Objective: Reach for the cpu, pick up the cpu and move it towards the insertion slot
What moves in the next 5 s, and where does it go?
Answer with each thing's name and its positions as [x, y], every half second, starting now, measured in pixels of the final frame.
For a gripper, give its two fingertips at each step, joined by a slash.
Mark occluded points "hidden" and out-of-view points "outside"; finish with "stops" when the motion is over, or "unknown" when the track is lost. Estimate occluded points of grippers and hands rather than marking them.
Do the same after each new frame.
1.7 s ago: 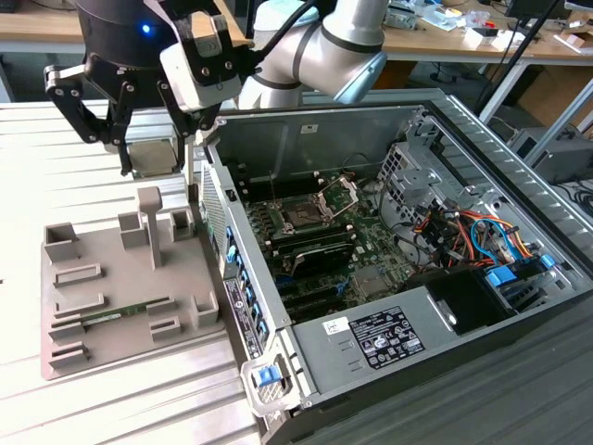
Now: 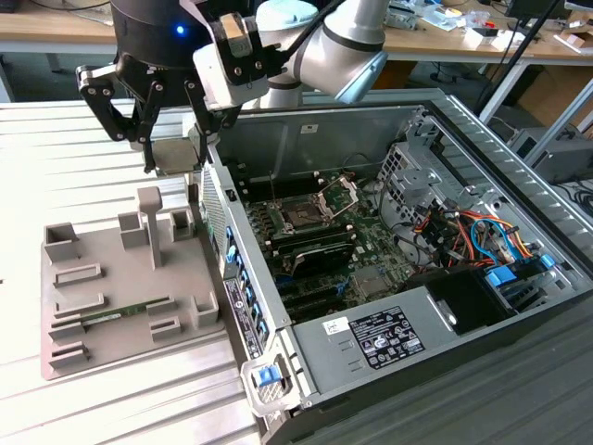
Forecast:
square silver CPU: [175, 156] [179, 155] [183, 155] [189, 154] [194, 154] [199, 154] [205, 153] [210, 152] [215, 152] [220, 151] [224, 151]
gripper: [197, 157]/[152, 163] [201, 156]/[157, 163] [206, 156]/[162, 162] [210, 156]/[167, 162] [215, 155]/[172, 161] [219, 155]/[177, 161] [226, 154]/[184, 160] [230, 154]/[188, 160] [234, 153]/[193, 159] [238, 153]/[197, 159] [242, 153]/[201, 158]

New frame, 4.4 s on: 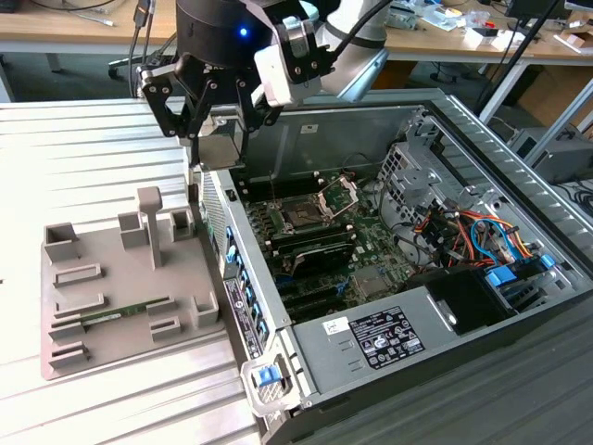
square silver CPU: [219, 151] [223, 151] [229, 150] [233, 150] [239, 150] [249, 149] [254, 149] [258, 148] [262, 148] [266, 147] [270, 147]
gripper: [237, 153]/[196, 159] [241, 153]/[201, 158] [246, 152]/[206, 158] [251, 152]/[212, 157] [256, 151]/[217, 157] [266, 150]/[228, 156] [270, 150]/[232, 155] [273, 150]/[236, 155] [278, 149]/[241, 154] [282, 149]/[245, 154] [286, 148]/[249, 154]

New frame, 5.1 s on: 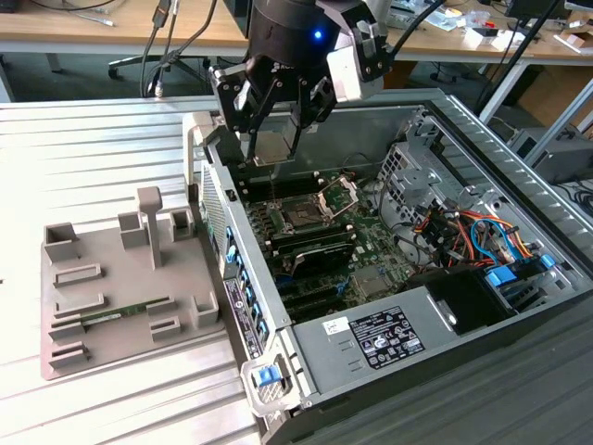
square silver CPU: [271, 147] [276, 147] [280, 146] [284, 146] [287, 145] [291, 145] [295, 144] [298, 144] [301, 144] [306, 144] [310, 143]
gripper: [287, 148]/[251, 154] [291, 148]/[255, 153] [295, 148]/[259, 153] [298, 147]/[262, 152] [301, 147]/[266, 152] [304, 147]/[269, 152] [308, 146]/[273, 151] [311, 146]/[276, 151] [314, 146]/[280, 151] [317, 145]/[284, 150] [321, 145]/[288, 150]

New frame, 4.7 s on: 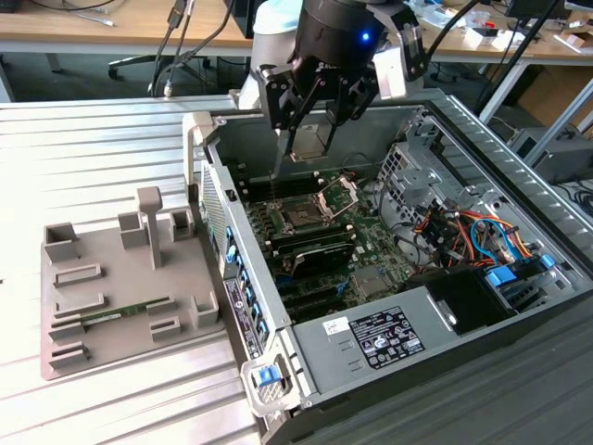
square silver CPU: [308, 144] [312, 143] [316, 143] [321, 142] [324, 142] [328, 142] [331, 141] [335, 141] [340, 141] [345, 140] [349, 140]
gripper: [319, 145]/[286, 150] [323, 145]/[290, 150] [327, 144]/[295, 149] [332, 144]/[300, 149] [336, 144]/[304, 148] [339, 143]/[307, 148] [343, 143]/[311, 148] [347, 143]/[315, 147] [351, 142]/[320, 147] [355, 142]/[324, 146] [359, 141]/[329, 146]

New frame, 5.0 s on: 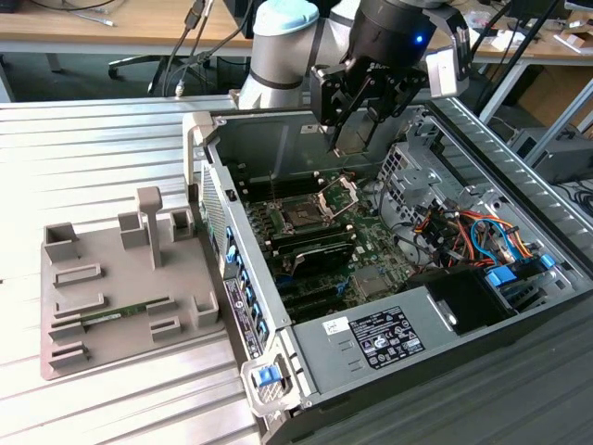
square silver CPU: [349, 140] [353, 139] [357, 139] [361, 138] [364, 138] [367, 138] [369, 138] [372, 137] [375, 137] [378, 137] [381, 137]
gripper: [359, 141]/[329, 146] [362, 141]/[332, 146] [366, 141]/[336, 145] [370, 140]/[341, 145] [373, 140]/[344, 145] [376, 140]/[347, 144] [378, 140]/[349, 144] [381, 139]/[352, 144] [384, 139]/[355, 143] [386, 139]/[358, 143] [389, 139]/[361, 143]

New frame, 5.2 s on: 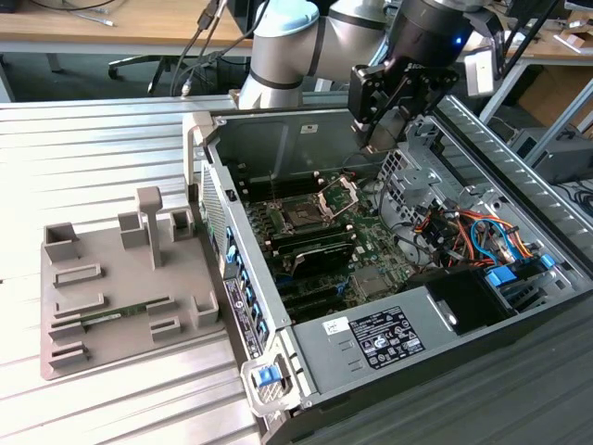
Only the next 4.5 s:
square silver CPU: [382, 136] [385, 136] [388, 136] [392, 135] [394, 135] [397, 135] [400, 135] [403, 134] [406, 134] [409, 134]
gripper: [390, 139]/[362, 143] [392, 138]/[365, 143] [396, 138]/[369, 142] [400, 138]/[373, 142] [403, 137]/[376, 141] [405, 137]/[379, 141] [408, 137]/[381, 141] [410, 137]/[384, 141] [413, 136]/[387, 140] [416, 136]/[391, 140]

